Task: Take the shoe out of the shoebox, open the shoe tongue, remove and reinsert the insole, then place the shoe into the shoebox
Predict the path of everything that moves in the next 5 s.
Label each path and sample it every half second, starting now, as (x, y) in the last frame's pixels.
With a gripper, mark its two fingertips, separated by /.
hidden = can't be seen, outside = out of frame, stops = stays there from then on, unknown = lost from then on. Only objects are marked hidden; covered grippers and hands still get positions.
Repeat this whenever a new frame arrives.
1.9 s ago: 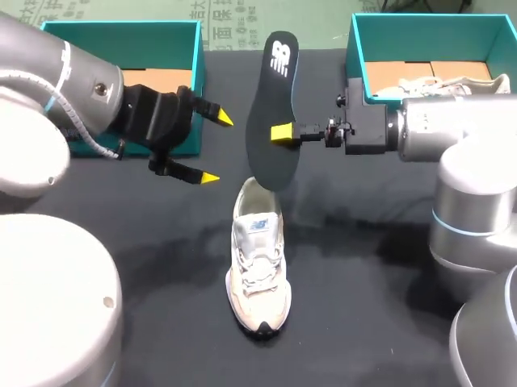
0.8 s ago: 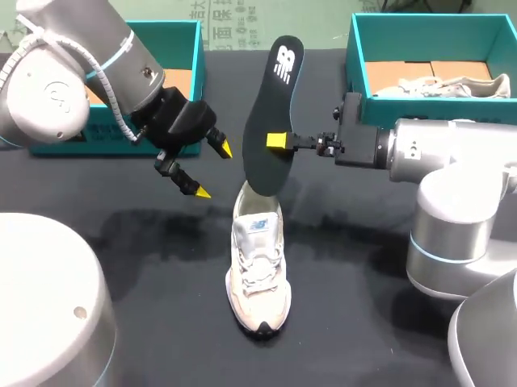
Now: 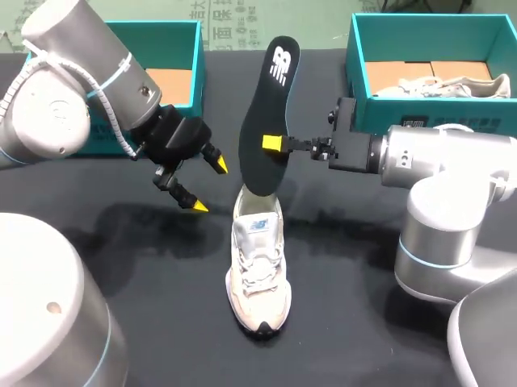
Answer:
black insole: (267, 119) (264, 126) (263, 131) (265, 134) (267, 135) (268, 139) (266, 145) (263, 151) (262, 160) (261, 167) (262, 175)
robot's left gripper: (223, 173)/(206, 207) (222, 183)/(209, 217) (221, 187)/(210, 221) (229, 189)/(220, 223) stops
robot's right gripper: (264, 138)/(265, 138) (260, 148)/(261, 148) (259, 150)/(260, 149) (261, 153)/(262, 152) (262, 153)/(263, 153) (263, 158)/(263, 157) (260, 162)/(260, 161) (259, 168)/(259, 167) (258, 180)/(259, 179) (257, 186)/(257, 185) (260, 195)/(260, 194)

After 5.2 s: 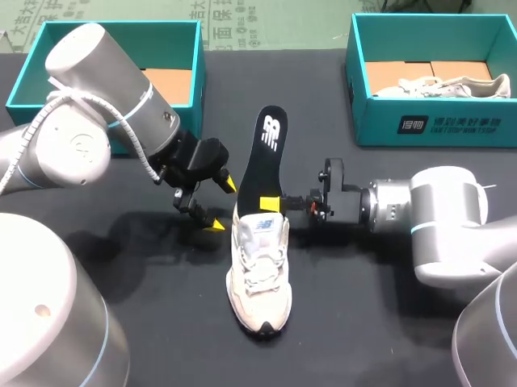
black insole: (263, 180) (260, 186) (257, 186) (254, 184) (252, 183) (252, 184) (253, 184) (253, 184) (253, 183) (252, 182) (255, 193)
robot's right gripper: (260, 201)/(261, 200) (257, 209)/(257, 208) (256, 207)/(257, 206) (255, 206)/(255, 205) (251, 203)/(252, 201) (251, 203)/(251, 200) (251, 201)/(252, 197) (250, 196)/(251, 192) (245, 185)/(245, 181) (240, 178)/(240, 176) (244, 190)/(245, 189)

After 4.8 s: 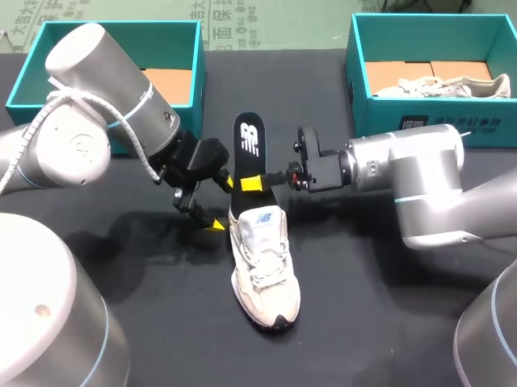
black insole: (254, 186) (258, 203) (258, 209) (257, 208) (257, 208) (258, 213) (260, 225) (263, 236) (263, 236) (263, 236) (265, 247)
robot's right gripper: (242, 183)/(242, 182) (247, 202)/(247, 202) (244, 207)/(244, 207) (241, 201)/(241, 199) (241, 191)/(241, 188) (243, 181)/(243, 180) (247, 204)/(247, 204) (245, 212)/(244, 212) (241, 202)/(241, 200) (243, 194)/(243, 193) (246, 214)/(246, 214)

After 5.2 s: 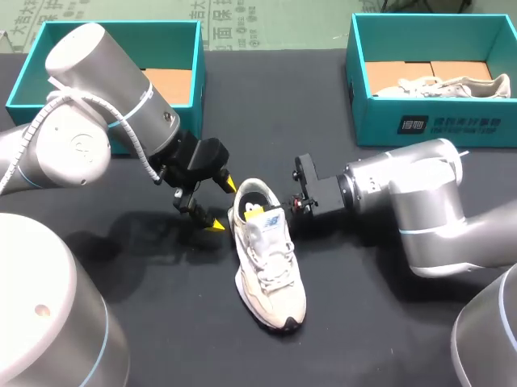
robot's left gripper: (231, 192)/(222, 226) (231, 192)/(222, 226) (231, 192)/(222, 226) (231, 192)/(222, 226) (231, 192)/(222, 226) (231, 192)/(222, 226) (231, 192)/(222, 226) (231, 192)/(222, 226) (229, 193)/(219, 227) (221, 190)/(208, 224) (196, 180)/(177, 213)
robot's right gripper: (246, 216)/(246, 216) (242, 206)/(242, 204) (243, 196)/(244, 195) (246, 210)/(246, 210) (241, 208)/(243, 206) (241, 196)/(243, 194) (245, 204)/(246, 204) (242, 200)/(244, 198) (246, 189)/(250, 186) (258, 179)/(263, 176) (271, 171)/(278, 168)

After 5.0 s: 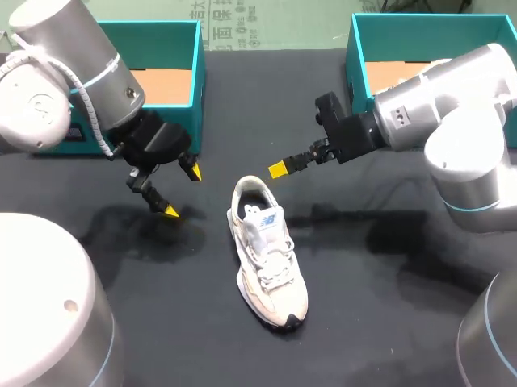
robot's left gripper: (196, 180)/(177, 213) (158, 166)/(133, 198) (124, 151)/(94, 181) (106, 139)/(74, 169) (97, 137)/(63, 164) (93, 133)/(57, 159) stops
robot's right gripper: (271, 171)/(278, 168) (273, 161)/(284, 160) (257, 159)/(271, 158) (246, 160)/(262, 159) (240, 171)/(257, 171) (229, 189)/(236, 188) (233, 179)/(234, 179) (239, 188)/(241, 187) (238, 193)/(239, 193) (253, 203)/(254, 202) (265, 215)/(266, 215)

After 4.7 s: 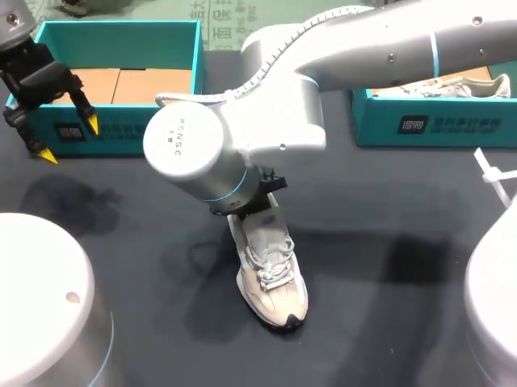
robot's right gripper: (261, 206)/(263, 206) (264, 213)/(266, 213) (257, 223)/(258, 222) (253, 211)/(254, 210) (256, 223)/(258, 223) (258, 214)/(260, 213) (257, 219)/(267, 215) (242, 233)/(282, 216) (239, 231)/(279, 214) (242, 235)/(283, 219) (241, 242)/(283, 226)

